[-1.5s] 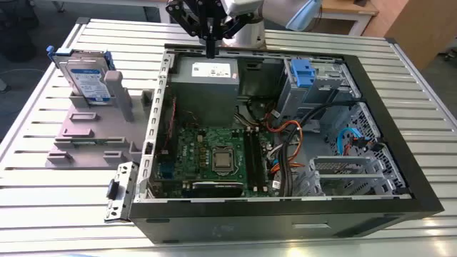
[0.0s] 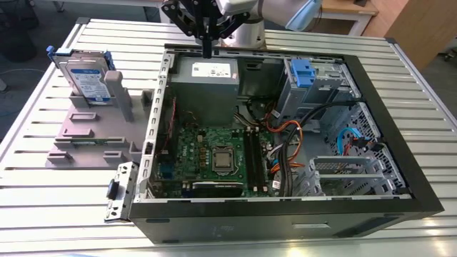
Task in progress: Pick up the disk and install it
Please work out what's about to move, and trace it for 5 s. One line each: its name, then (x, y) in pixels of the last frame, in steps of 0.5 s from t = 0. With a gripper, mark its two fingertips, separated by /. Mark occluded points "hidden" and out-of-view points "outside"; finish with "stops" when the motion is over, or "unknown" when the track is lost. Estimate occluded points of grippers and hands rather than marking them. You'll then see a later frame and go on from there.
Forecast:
gripper: (209, 57)/(209, 57) (209, 57)/(208, 57) (189, 57)/(188, 57) (188, 57)/(187, 57) (186, 56)/(186, 56) (185, 56)/(185, 56) (185, 56)/(184, 56) (184, 56)/(183, 56) (183, 56)/(183, 56) (176, 57)/(176, 57) (175, 57)/(175, 57)

